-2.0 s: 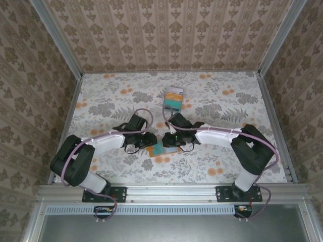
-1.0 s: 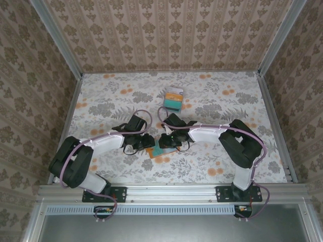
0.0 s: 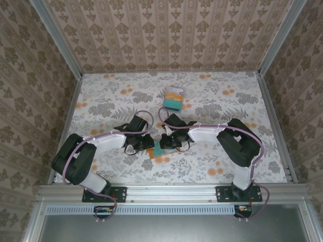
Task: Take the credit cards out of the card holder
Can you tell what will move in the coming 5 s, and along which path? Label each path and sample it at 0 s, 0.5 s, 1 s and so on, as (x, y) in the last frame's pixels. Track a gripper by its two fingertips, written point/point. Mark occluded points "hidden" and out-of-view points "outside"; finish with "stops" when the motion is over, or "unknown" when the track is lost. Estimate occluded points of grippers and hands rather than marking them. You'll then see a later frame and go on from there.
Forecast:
robot's right gripper: (161, 147)/(162, 147) (163, 147)/(163, 147) (164, 146)/(165, 146) (166, 145)/(167, 145) (164, 146)/(166, 146) (167, 144)/(167, 144) (171, 142)/(171, 142) (172, 141)/(173, 141) (167, 143)/(170, 143) (164, 140)/(168, 140) (163, 141)/(166, 141)

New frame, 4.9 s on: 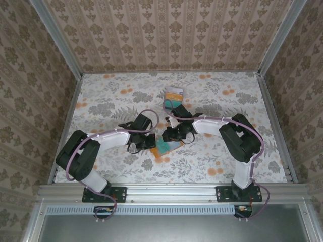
teal credit card: (162, 146) (162, 146) (162, 146) (164, 145) (167, 143) (171, 139) (176, 127) (178, 107) (173, 102) stops
robot's left gripper: (154, 146)/(154, 146) (154, 146)/(154, 146) (154, 146)/(154, 146) (154, 146)/(154, 146) (154, 146)/(154, 146) (154, 146)/(154, 146) (150, 142)/(157, 141) (134, 130)/(150, 125) (123, 134)/(139, 128) (119, 138)/(135, 131) (117, 140)/(133, 133)
robot's right gripper: (163, 140)/(167, 140) (164, 143)/(166, 143) (165, 143)/(165, 143) (169, 141)/(170, 141) (169, 142)/(169, 142) (176, 135)/(176, 135) (178, 126)/(178, 126) (182, 105)/(182, 105) (174, 98)/(174, 98) (172, 99)/(172, 98) (172, 100)/(172, 100)

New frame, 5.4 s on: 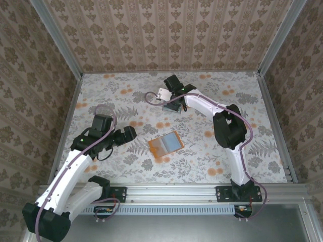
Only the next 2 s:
robot's left gripper: (117, 141)/(133, 134) (117, 141)/(133, 134) (115, 135)/(132, 128) (95, 117)/(113, 113) (87, 122)/(104, 118)
robot's right gripper: (172, 102)/(172, 102) (174, 97)/(176, 94) (180, 95)/(191, 87) (212, 113)/(231, 111) (219, 111)/(237, 113)

